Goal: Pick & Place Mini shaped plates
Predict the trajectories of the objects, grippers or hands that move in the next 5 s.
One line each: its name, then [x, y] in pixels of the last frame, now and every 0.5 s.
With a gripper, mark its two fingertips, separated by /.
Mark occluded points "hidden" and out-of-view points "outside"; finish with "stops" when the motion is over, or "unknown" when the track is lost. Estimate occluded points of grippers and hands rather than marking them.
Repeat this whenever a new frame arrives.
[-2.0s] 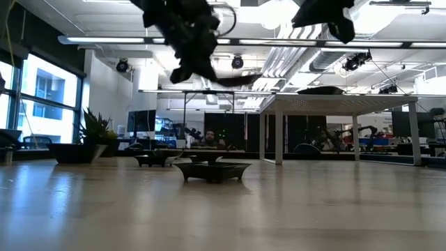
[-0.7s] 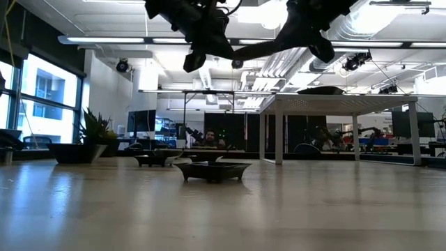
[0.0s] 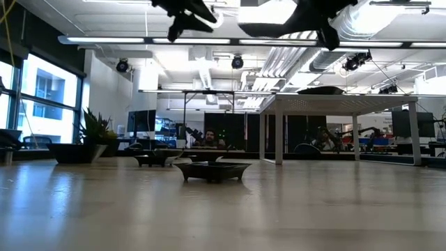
shallow black plate: [262, 30] [311, 71] [316, 79] hidden hidden hidden hidden hidden hidden hidden hidden
robot's left gripper: [213, 31]/[216, 24] [211, 11]/[212, 10] [210, 14]/[210, 14] [210, 14]/[210, 14] [209, 16]/[209, 16] [202, 62]/[202, 62] [192, 78]/[192, 78] [175, 85]/[175, 85] stops
robot's right gripper: [280, 32]/[280, 33] [324, 64]/[324, 65] [329, 73]/[329, 73] [327, 79]/[329, 80] [326, 71]/[330, 75] [309, 43]/[309, 44] [286, 47]/[286, 48] [241, 85]/[248, 98] [221, 116]/[231, 124] [213, 135]/[223, 142] [220, 153]/[231, 158]

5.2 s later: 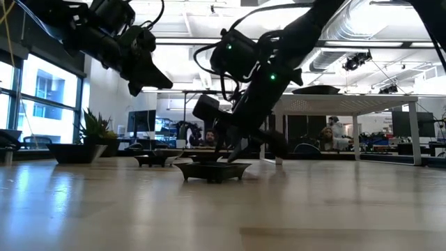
small black saucer: [205, 159] [208, 158] [208, 117] [239, 99] [277, 87] [278, 91] hidden hidden hidden hidden hidden
robot's left gripper: [171, 85]/[171, 85] [171, 85]/[171, 85] [172, 84]/[172, 84] [173, 83]/[173, 83] [173, 84]/[173, 84] [173, 85]/[173, 85] [172, 84]/[172, 84] [171, 86]/[171, 86] [162, 79]/[162, 79] [143, 113]/[149, 108] [145, 132]/[155, 127]
robot's right gripper: [216, 155]/[228, 161] [220, 156]/[221, 156] [217, 118]/[217, 118] [263, 68]/[264, 69] [285, 83]/[285, 84] [287, 92]/[287, 92] [285, 92]/[290, 95] [277, 67]/[278, 67] [290, 34]/[291, 34] [307, 18]/[307, 19] [308, 26]/[308, 27]

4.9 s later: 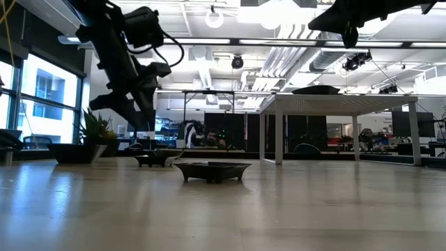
small black footed dish: [154, 160] [154, 160] [159, 153] [157, 156] [179, 114] [221, 83] [224, 68] [222, 65] [222, 64] [222, 63] [223, 60]
robot's left gripper: [141, 129]/[152, 124] [143, 149]/[154, 145] [137, 163]/[149, 160] [144, 160]/[147, 159] [189, 122]/[189, 122] [213, 82]/[214, 82] [217, 65]/[217, 65] [216, 59]/[216, 59] stops
robot's right gripper: [308, 26]/[308, 26] [308, 26]/[308, 26] [308, 27]/[308, 28] [308, 27]/[308, 28] [308, 34]/[308, 35] [268, 45]/[271, 51] [232, 54]/[237, 59] [233, 57]/[234, 58] [232, 55]/[236, 59] [233, 58]/[235, 60] [235, 53]/[242, 60]

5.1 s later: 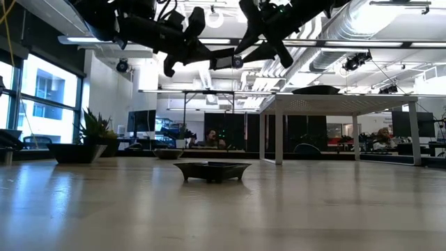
small black footed dish: [224, 59] [223, 58] [223, 57] [223, 54] [238, 58] [270, 70] [280, 79] [279, 93] hidden hidden hidden
robot's left gripper: [215, 56]/[215, 56] [215, 56]/[215, 56] [216, 54]/[216, 54] [218, 52]/[218, 52] [212, 54]/[217, 45] [191, 45]/[194, 39] [193, 42]/[194, 41] [192, 47]/[193, 46] [191, 49]/[192, 48] [186, 58]/[186, 57] [141, 74]/[140, 73]
robot's right gripper: [235, 54]/[241, 61] [233, 51]/[239, 58] [234, 48]/[240, 57] [232, 54]/[234, 55] [234, 55]/[235, 56] [276, 73]/[277, 74] [285, 83]/[286, 84] [283, 93]/[285, 95] [284, 88]/[287, 91] [290, 59]/[291, 60] [304, 40]/[304, 40]

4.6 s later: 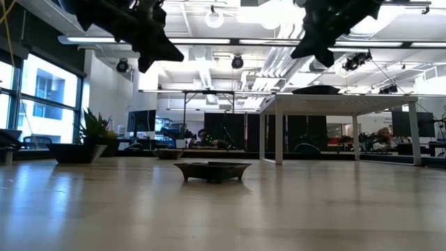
deep black angular bowl: hidden hidden hidden hidden hidden hidden [33, 68] [195, 107] [252, 139] [270, 156] [272, 159]
robot's left gripper: [183, 58]/[184, 57] [125, 77]/[125, 76] outside outside outside outside [15, 65]/[15, 65] [179, 101]/[179, 101] [237, 134]/[237, 134] [241, 144]/[245, 141] [234, 100]/[234, 100]
robot's right gripper: [291, 57]/[291, 57] [307, 35]/[307, 35] [309, 31]/[309, 31] [309, 32]/[309, 32] [309, 31]/[309, 32] [309, 31]/[309, 31] [309, 31]/[309, 31] [309, 31]/[309, 31] [310, 29]/[310, 29] [312, 34]/[312, 34] [317, 41]/[317, 41]

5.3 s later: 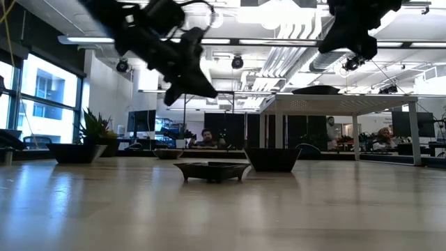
deep black angular bowl: [272, 159] [272, 159] [272, 159] [272, 159] [268, 159] [268, 160] [266, 158] [263, 154] [256, 56] [307, 67] [323, 82]
robot's left gripper: [215, 96]/[215, 96] [186, 100]/[186, 100] [185, 98]/[185, 98] [185, 97]/[185, 97] stops
robot's right gripper: [320, 51]/[320, 52] [310, 97]/[316, 103] [290, 149]/[300, 153] [287, 154]/[290, 156] [280, 117]/[280, 117] [280, 124]/[290, 130] [277, 153]/[283, 156] [278, 149]/[278, 149] [271, 65]/[271, 65] [321, 66]/[322, 66] [337, 80]/[338, 80]

